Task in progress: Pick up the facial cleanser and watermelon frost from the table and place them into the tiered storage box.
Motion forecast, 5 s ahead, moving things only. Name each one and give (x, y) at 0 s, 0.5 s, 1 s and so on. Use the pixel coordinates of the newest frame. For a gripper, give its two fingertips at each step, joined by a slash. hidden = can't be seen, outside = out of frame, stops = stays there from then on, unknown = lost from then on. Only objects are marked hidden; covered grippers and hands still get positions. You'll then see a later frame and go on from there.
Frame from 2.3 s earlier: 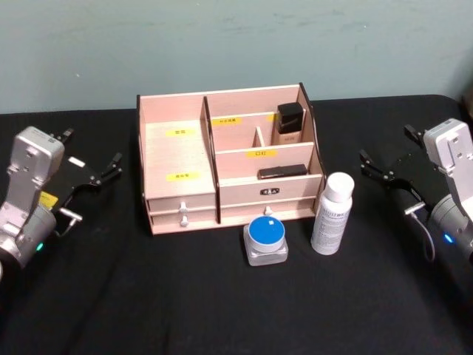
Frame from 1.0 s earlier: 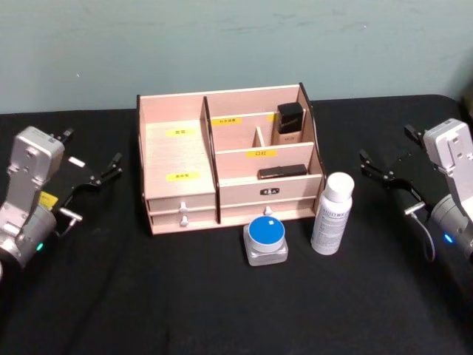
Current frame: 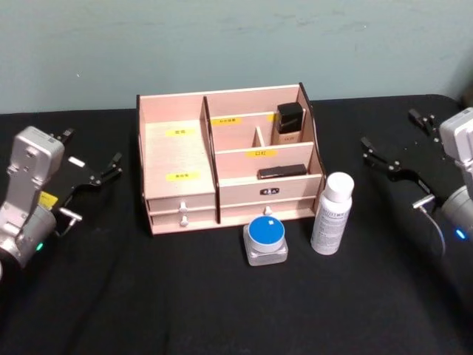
robot's right gripper: (368, 141)/(413, 114) (377, 140)/(426, 109) (377, 178)/(425, 140) (370, 212)/(413, 174) (361, 226)/(400, 196) (350, 223)/(387, 194) (338, 221)/(373, 193) (323, 218)/(357, 190) (312, 215)/(344, 187) (304, 211)/(336, 183) (305, 209)/(334, 184)

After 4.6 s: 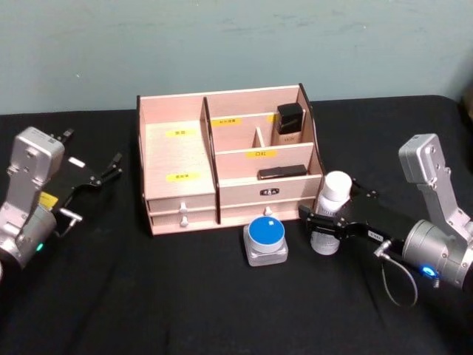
white bottle: (331, 214) (331, 214) (330, 214) (326, 196) (322, 177) (311, 156) (278, 129) (253, 110) (244, 104) (239, 103) (237, 108)
robot's right gripper: (303, 210)/(335, 183) (306, 208)/(332, 185) (310, 204)/(329, 188) (311, 203)/(330, 187) (312, 184)/(331, 166) (287, 143)/(306, 124) (250, 116)/(269, 97) (231, 100)/(250, 82) (222, 94)/(241, 77) (218, 94)/(236, 77) (212, 99)/(231, 82)

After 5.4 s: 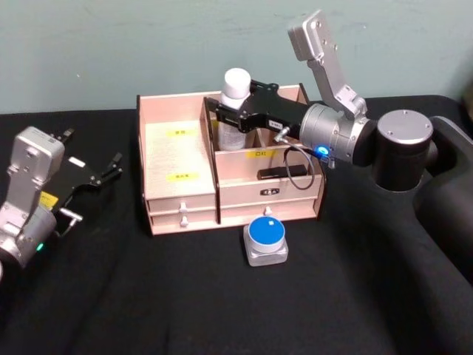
white bottle: (234, 112) (233, 117) (231, 122) (230, 127) stops
robot's right gripper: (213, 104)/(231, 87) (214, 114)/(232, 98) (213, 122)/(230, 107) (210, 125)/(234, 103) (213, 121)/(243, 94) (224, 123)/(253, 91) (253, 180)/(282, 142) (277, 247)/(305, 207) (280, 265)/(307, 227) (268, 260)/(294, 223) (264, 253)/(290, 216)

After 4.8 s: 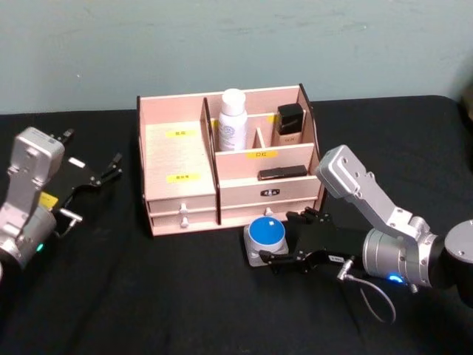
clear jar with blue lid: (265, 242) (265, 242) (266, 242) (266, 242) (266, 242) (266, 242) (264, 241) (254, 231) (231, 216) (210, 200) (194, 181)
robot's right gripper: (265, 255)/(291, 217) (263, 250)/(288, 214) (258, 247)/(283, 212) (252, 249)/(277, 214) (252, 249)/(276, 215) (255, 244)/(273, 219) (255, 244)/(273, 219) (249, 234)/(267, 208) (220, 221)/(238, 191) (200, 205)/(217, 175) (184, 186)/(202, 156)

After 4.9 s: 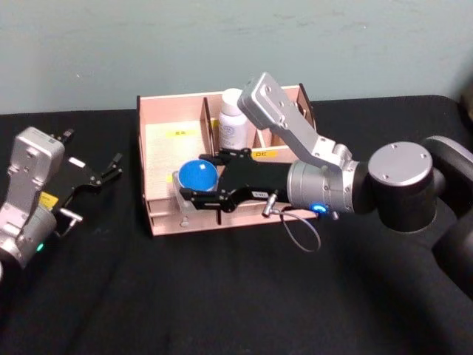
clear jar with blue lid: (197, 186) (185, 160) (179, 155) (180, 153) (180, 157) stops
robot's right gripper: (187, 191)/(204, 162) (175, 164)/(193, 137) (168, 158)/(187, 132) (169, 155)/(188, 129) (167, 157)/(191, 126) (166, 155)/(193, 120) (174, 125)/(206, 88) (249, 88)/(289, 56) (328, 67)/(374, 45) (345, 81)/(390, 64) (344, 104)/(387, 88)

